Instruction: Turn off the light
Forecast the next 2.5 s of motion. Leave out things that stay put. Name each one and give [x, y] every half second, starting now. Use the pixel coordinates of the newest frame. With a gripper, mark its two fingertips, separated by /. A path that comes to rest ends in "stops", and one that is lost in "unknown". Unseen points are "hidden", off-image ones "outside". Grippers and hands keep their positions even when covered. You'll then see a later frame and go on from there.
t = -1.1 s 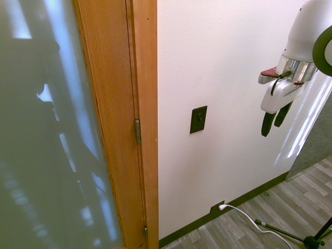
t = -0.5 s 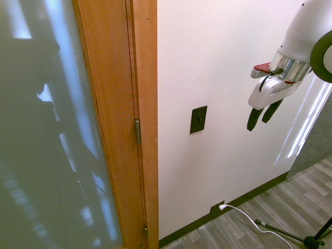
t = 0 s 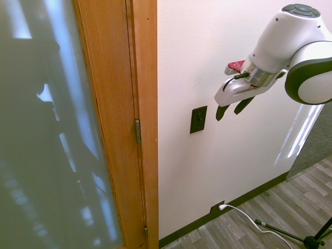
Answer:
robot gripper: [218, 120]/[236, 114] [205, 121]/[224, 114] [199, 120]/[216, 114] [198, 120]/[212, 114] [199, 119]/[206, 116] [200, 119]/[203, 118]

